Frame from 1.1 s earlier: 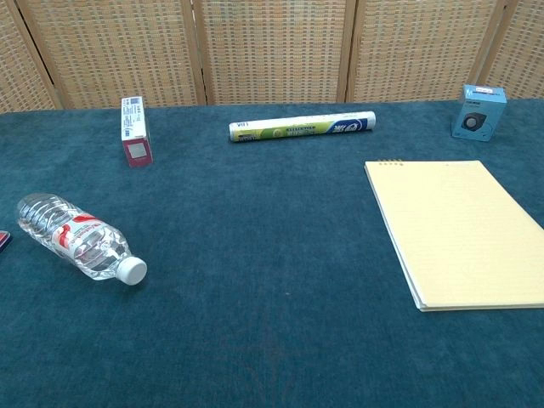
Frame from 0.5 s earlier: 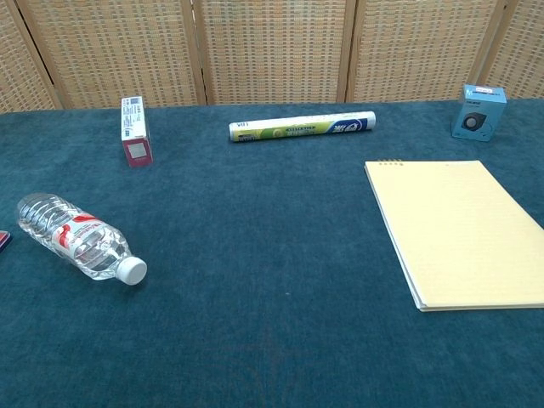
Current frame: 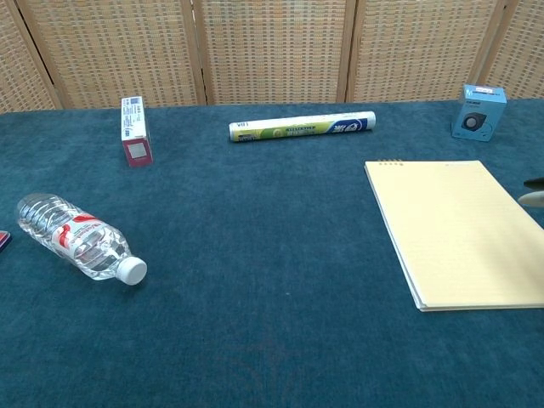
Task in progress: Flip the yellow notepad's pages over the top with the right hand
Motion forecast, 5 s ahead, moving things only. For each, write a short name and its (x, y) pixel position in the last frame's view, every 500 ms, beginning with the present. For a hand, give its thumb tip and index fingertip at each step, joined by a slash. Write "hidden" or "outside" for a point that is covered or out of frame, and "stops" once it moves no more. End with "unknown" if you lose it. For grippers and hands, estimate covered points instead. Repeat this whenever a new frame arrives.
yellow notepad: (463, 233) (463, 233) (463, 233) (460, 229) (458, 228) (456, 226) (443, 212) (430, 198) (422, 190) (425, 200) (451, 241)
right hand: (542, 268)/(518, 201) (542, 293)/(497, 226) (542, 306)/(486, 238) (541, 301)/(479, 237) (539, 298)/(479, 239) (530, 292)/(473, 234) (515, 249)/(468, 190) (486, 218)/(441, 160) (465, 191)/(446, 173) (461, 192)/(446, 177) (505, 221)/(488, 205)

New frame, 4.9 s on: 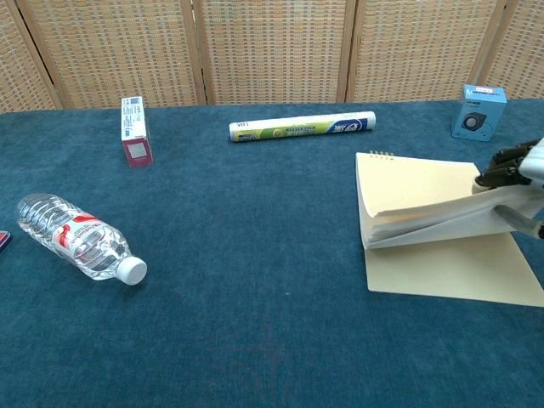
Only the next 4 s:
yellow notepad: (447, 228) (468, 294) (461, 247) (456, 220) (453, 215) (447, 211) (439, 218) (432, 241) (428, 253)
small blue box: (479, 112) (479, 112) (479, 112) hidden hidden hidden hidden hidden (506, 88)
right hand: (496, 208)/(476, 194) (542, 274)/(537, 248) (532, 159)/(525, 134) (491, 104)/(493, 81) (484, 80)/(488, 63) (485, 70)/(490, 54) (468, 77)/(470, 62) (457, 113)/(456, 68) (479, 68)/(485, 11)

